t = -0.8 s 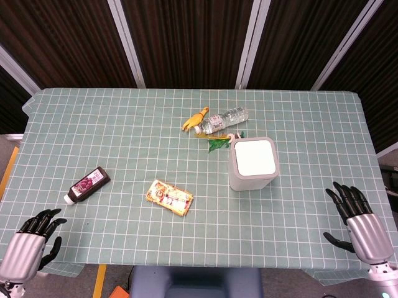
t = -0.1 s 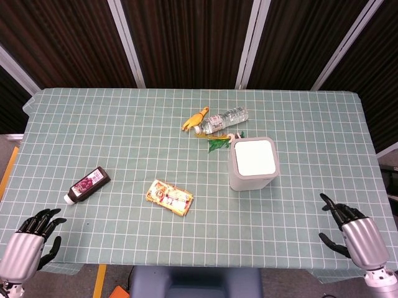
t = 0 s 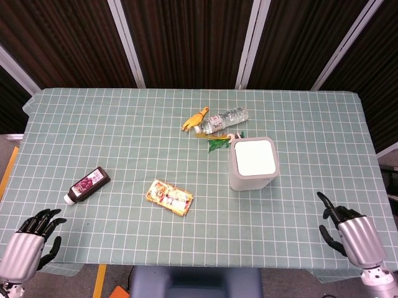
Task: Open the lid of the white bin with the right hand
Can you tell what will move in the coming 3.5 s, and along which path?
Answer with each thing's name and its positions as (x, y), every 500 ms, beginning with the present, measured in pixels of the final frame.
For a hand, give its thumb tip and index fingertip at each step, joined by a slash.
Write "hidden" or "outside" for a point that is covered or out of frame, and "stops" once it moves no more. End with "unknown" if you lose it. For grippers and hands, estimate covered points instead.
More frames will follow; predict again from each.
right hand: (321, 226)/(318, 192) (303, 195)/(291, 168) (283, 191)/(269, 167) (278, 193)/(265, 167) (288, 185)/(275, 160) (315, 205)/(312, 171) (339, 229)/(345, 185) (335, 234)/(338, 191)

